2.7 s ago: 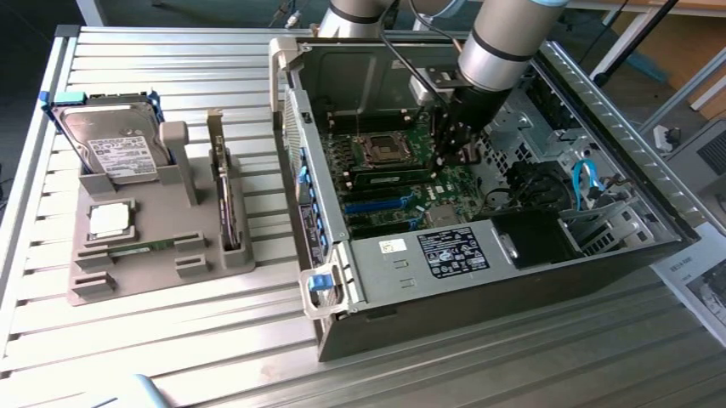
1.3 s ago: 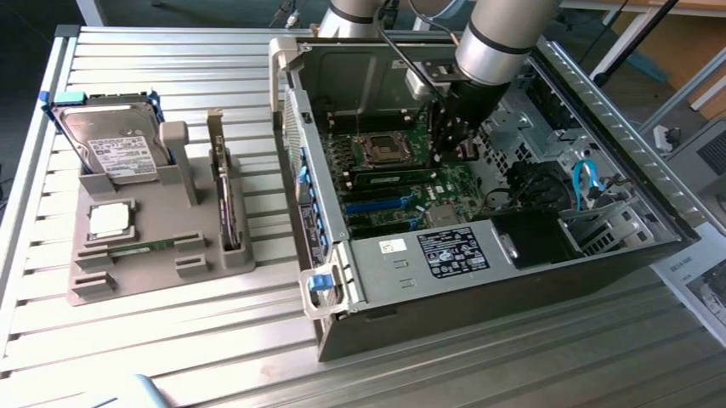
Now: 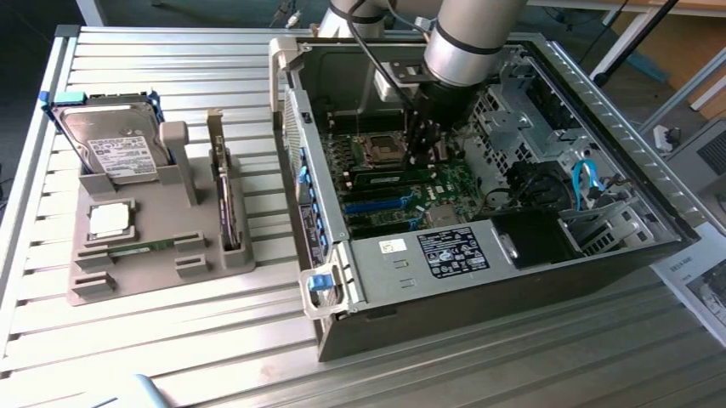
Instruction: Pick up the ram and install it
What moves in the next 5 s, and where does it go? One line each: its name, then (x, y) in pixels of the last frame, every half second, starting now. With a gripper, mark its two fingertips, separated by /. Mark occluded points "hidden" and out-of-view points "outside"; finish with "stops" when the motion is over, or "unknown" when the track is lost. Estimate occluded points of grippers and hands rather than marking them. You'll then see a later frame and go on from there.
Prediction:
black robot gripper: (408, 170)/(406, 165) (402, 170)/(400, 165) (396, 170)/(395, 165) stops

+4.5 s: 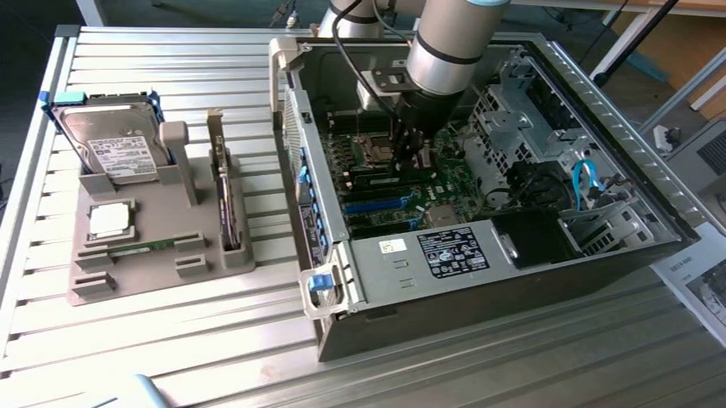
black robot gripper: (394, 175)/(392, 170) (394, 173)/(393, 169) (395, 172)/(394, 168) (396, 169)/(395, 165) (394, 168)/(393, 163) (386, 169)/(385, 164) (376, 170)/(375, 165) (366, 171)/(365, 166) stops

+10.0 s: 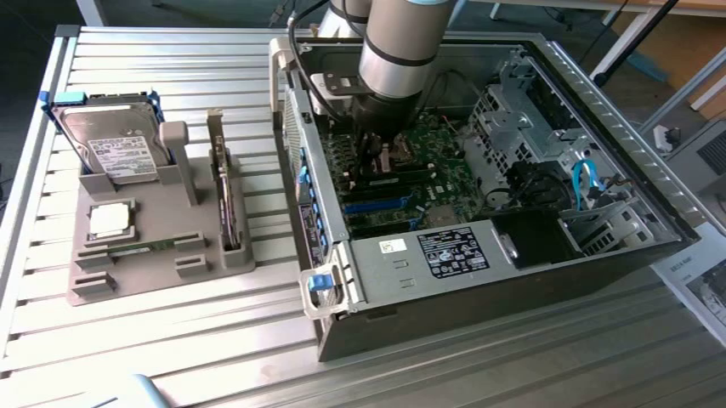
black robot gripper: (358, 180)/(357, 176) (359, 177)/(358, 173) (360, 174)/(359, 169) (361, 168)/(360, 164) (362, 163)/(361, 159) (364, 158)/(363, 154) (365, 154)/(364, 150) (367, 151)/(366, 146) (369, 148)/(368, 143) (381, 146)/(380, 142) (396, 145)/(394, 140)

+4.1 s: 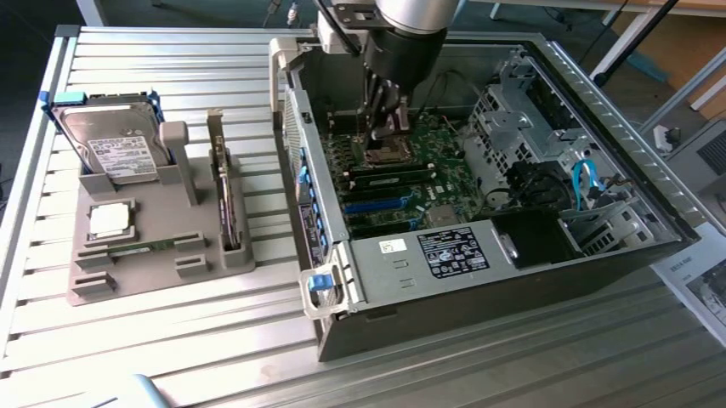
black robot gripper: (370, 147)/(369, 143) (384, 146)/(383, 141) (399, 144)/(397, 140) (413, 143)/(411, 139) (428, 142)/(425, 137) (429, 140)/(427, 135) (432, 135)/(430, 130) (435, 130)/(433, 125) (437, 126)/(435, 122) stops

